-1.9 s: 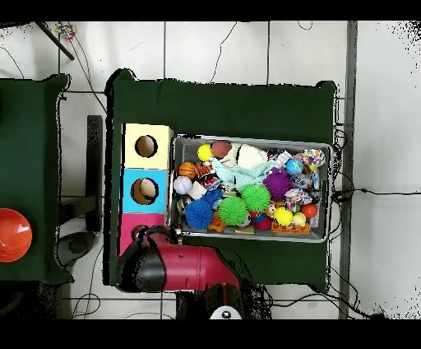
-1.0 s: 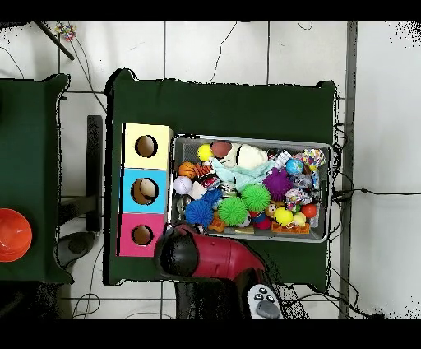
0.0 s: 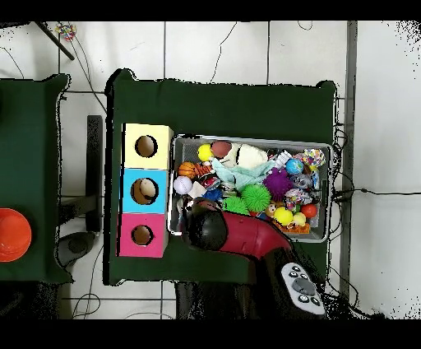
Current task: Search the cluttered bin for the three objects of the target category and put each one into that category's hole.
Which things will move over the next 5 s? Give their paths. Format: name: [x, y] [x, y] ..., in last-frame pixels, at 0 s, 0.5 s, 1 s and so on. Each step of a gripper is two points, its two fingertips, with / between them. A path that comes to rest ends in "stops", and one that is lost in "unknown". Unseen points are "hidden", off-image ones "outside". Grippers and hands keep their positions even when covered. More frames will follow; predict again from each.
orange bowl: [6, 235] [11, 233] [12, 233] [13, 231] [18, 226] [5, 212] hidden hidden hidden hidden hidden
robot gripper: [194, 203]/[214, 207] [212, 197]/[232, 201] [233, 190]/[252, 194] [250, 188]/[270, 192] [269, 195]/[288, 199] [284, 206]/[302, 210] [288, 213]/[306, 218] [289, 215]/[307, 220] [293, 216]/[310, 221] stops

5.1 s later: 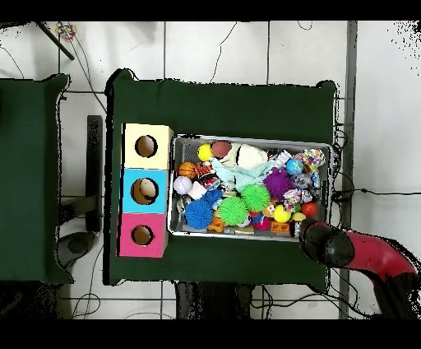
pale yellow plush toy: [298, 219] [297, 219] [296, 219] [294, 219] [289, 221] [279, 217] [257, 213] [218, 215] [185, 225] [156, 240] [136, 253]
robot gripper: [291, 219]/[307, 223] [289, 220]/[306, 224] [289, 220]/[304, 223] [289, 221]/[298, 224] [284, 223]/[293, 225] [274, 219]/[283, 222] [251, 215]/[260, 218] [212, 217]/[222, 219] [179, 226]/[189, 229] [149, 242]/[159, 245] [129, 254]/[139, 257]

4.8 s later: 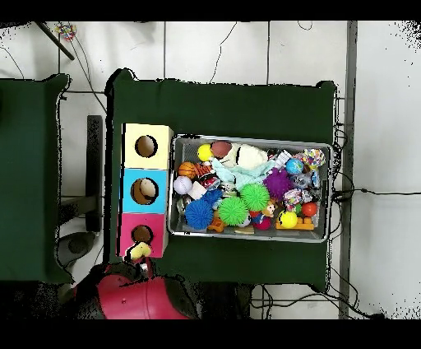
pale yellow plush toy: [139, 251] [130, 256] [132, 254] [138, 252] [144, 251] [144, 250] [142, 249] [141, 248] [139, 248] [137, 247] [135, 245]
robot gripper: [132, 252]/[142, 256] [123, 258]/[133, 261] [125, 256]/[135, 259] [131, 254]/[140, 257] [137, 253]/[147, 256] [137, 251]/[147, 255] [135, 250]/[145, 253] [133, 249]/[143, 253] [132, 249]/[141, 252] [128, 247]/[138, 250] [126, 245]/[136, 248]

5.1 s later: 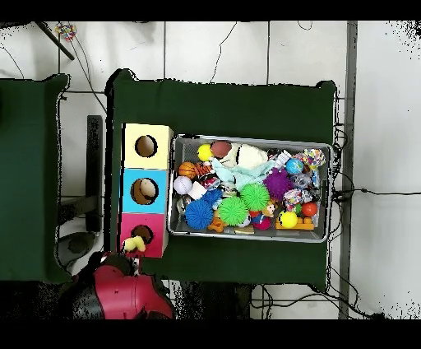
pale yellow plush toy: [134, 244] [136, 240] [141, 234] hidden [143, 230] hidden [143, 230] stops
robot gripper: [126, 244]/[136, 248] [128, 240]/[137, 244] [131, 235]/[145, 239] [129, 233]/[150, 239] [129, 231]/[151, 237] [138, 223]/[160, 229] [161, 210]/[183, 216] [190, 197]/[211, 203] [213, 187]/[234, 192] [234, 185]/[255, 189] [252, 195]/[272, 198]

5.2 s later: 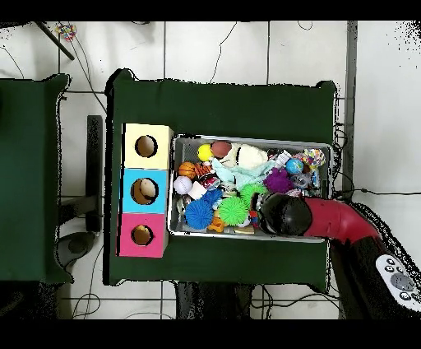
robot gripper: [257, 199]/[276, 202] [253, 205]/[271, 208] [251, 207]/[269, 210] [254, 210]/[271, 212] [258, 211]/[275, 213] [260, 210]/[277, 212] [261, 206]/[279, 207] [261, 203]/[279, 205] stops

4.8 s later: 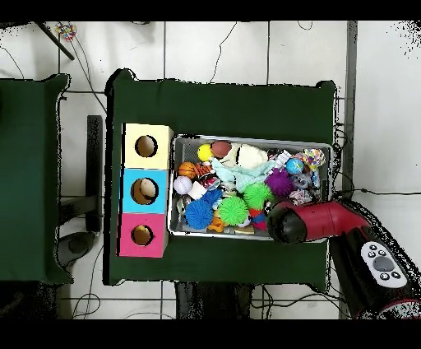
green spiky ball: [258, 196] [259, 197] [258, 198] [259, 203] [257, 206] [232, 197] [194, 194] [182, 191] [191, 194] [203, 190] [213, 178]
small monkey plush toy: hidden hidden hidden [269, 214] [261, 213] [234, 205] [195, 201] hidden hidden hidden hidden
robot gripper: [264, 203]/[279, 205] [264, 205]/[275, 206] [263, 207]/[272, 208] [262, 211]/[271, 212] [255, 211]/[265, 212] [230, 202]/[239, 203] [190, 198]/[200, 198] [180, 197]/[189, 197] [190, 200]/[200, 200] [200, 196]/[210, 196] [210, 184]/[220, 185]

